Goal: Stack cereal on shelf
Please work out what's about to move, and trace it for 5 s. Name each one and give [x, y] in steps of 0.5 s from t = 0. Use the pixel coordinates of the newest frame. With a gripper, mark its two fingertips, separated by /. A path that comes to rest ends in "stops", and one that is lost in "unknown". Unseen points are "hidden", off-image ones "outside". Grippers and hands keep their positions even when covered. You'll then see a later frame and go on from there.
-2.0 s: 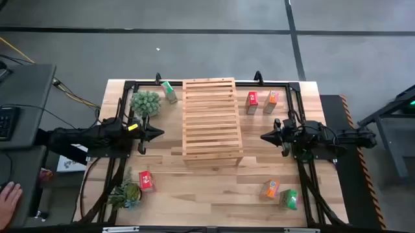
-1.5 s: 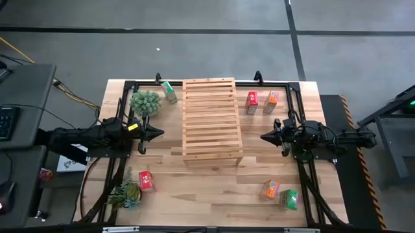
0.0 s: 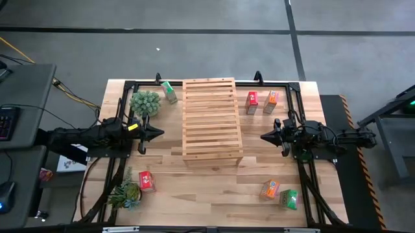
orange cereal box: [271, 102] [271, 102] [271, 102] [271, 102] [271, 102] [271, 102] [271, 102] [271, 102] [271, 97] [267, 72] [242, 79]
robot's right gripper: [261, 137]/[261, 137] [261, 137]/[261, 137] [266, 120]/[266, 120] [277, 99]/[277, 99] [269, 90]/[280, 90] [268, 95]/[280, 96] [266, 97]/[277, 100] [266, 97]/[276, 100] [270, 99]/[275, 100] [267, 68]/[272, 68] [238, 76]/[244, 74]

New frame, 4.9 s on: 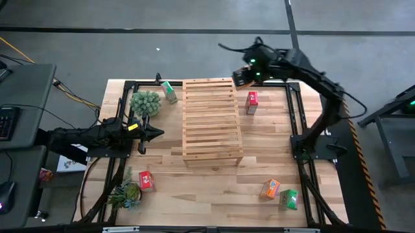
orange cereal box: [244, 78] [235, 83] [232, 85] stops
robot's right gripper: [242, 76]/[248, 74] [232, 81]/[238, 81] [229, 81]/[239, 81] [228, 80]/[237, 80] [228, 78]/[237, 77] [237, 67]/[246, 65] [253, 85]/[254, 84] [241, 91]/[241, 91] [237, 92]/[237, 92] [235, 94]/[235, 94] [248, 99]/[248, 99]

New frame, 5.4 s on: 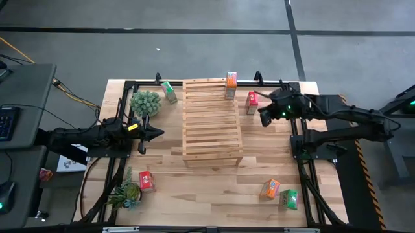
orange cereal box: [270, 190] [270, 190] [270, 190] [270, 190] hidden hidden hidden hidden hidden [231, 155] [210, 113]
robot's right gripper: [258, 110]/[258, 110] [263, 139]/[268, 137] [271, 167]/[284, 170] [275, 175]/[291, 176] [265, 188]/[281, 190] [265, 190]/[281, 192] [264, 189]/[279, 191] [265, 189]/[277, 191] [274, 197]/[279, 196] [230, 155]/[233, 153] [221, 103]/[225, 101]

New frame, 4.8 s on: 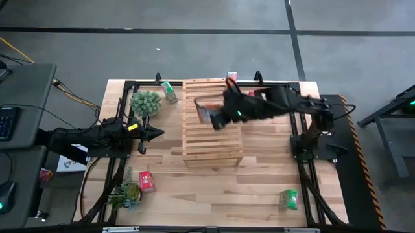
orange cereal box: [210, 113] hidden hidden hidden hidden [220, 91] stops
robot's right gripper: [215, 115]/[220, 113] [220, 102]/[225, 100] [221, 98]/[226, 96] [220, 97]/[225, 96] [218, 96]/[227, 94] [215, 91]/[224, 89] [216, 85]/[226, 82] [229, 117]/[230, 117] [219, 109]/[219, 109] [217, 103]/[217, 103] [219, 97]/[219, 97]

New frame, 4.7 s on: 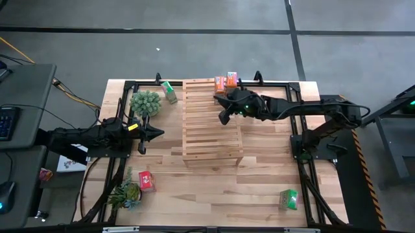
robot's left gripper: [164, 132]/[164, 132] [164, 132]/[164, 132] [164, 132]/[164, 132] [164, 132]/[164, 132] [164, 132]/[164, 132] [164, 132]/[164, 132] [157, 119]/[157, 119] [158, 87]/[163, 91] [162, 77]/[172, 76] [162, 86]/[171, 82] [160, 88]/[169, 84]
robot's right gripper: [218, 101]/[218, 101] [220, 96]/[220, 96] [219, 94]/[219, 94] [213, 111]/[213, 111] [236, 123]/[236, 123] [255, 121]/[255, 121] [252, 114]/[252, 114] [251, 106]/[251, 106] stops

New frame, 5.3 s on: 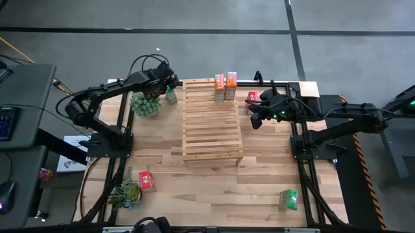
green cereal box: [169, 92] [170, 92] [170, 91] [172, 73] [193, 89] [219, 116] [227, 112] [225, 110] stops
robot's left gripper: [162, 91]/[171, 86] [163, 93]/[172, 89] [165, 90]/[170, 87] [158, 55]/[162, 53] [188, 95]/[190, 102] [217, 114]/[218, 121] [224, 107]/[225, 114] [225, 100]/[227, 110] [228, 96]/[230, 107] [205, 89]/[206, 91] [207, 101]/[207, 101]
robot's right gripper: [248, 107]/[248, 107] [246, 109]/[246, 109] [246, 108]/[246, 108] [246, 108]/[246, 108] [246, 103]/[246, 103] [248, 97]/[249, 97] [249, 97]/[249, 97] [249, 96]/[249, 96] [249, 95]/[249, 95] [249, 96]/[249, 96] [238, 124]/[238, 124]

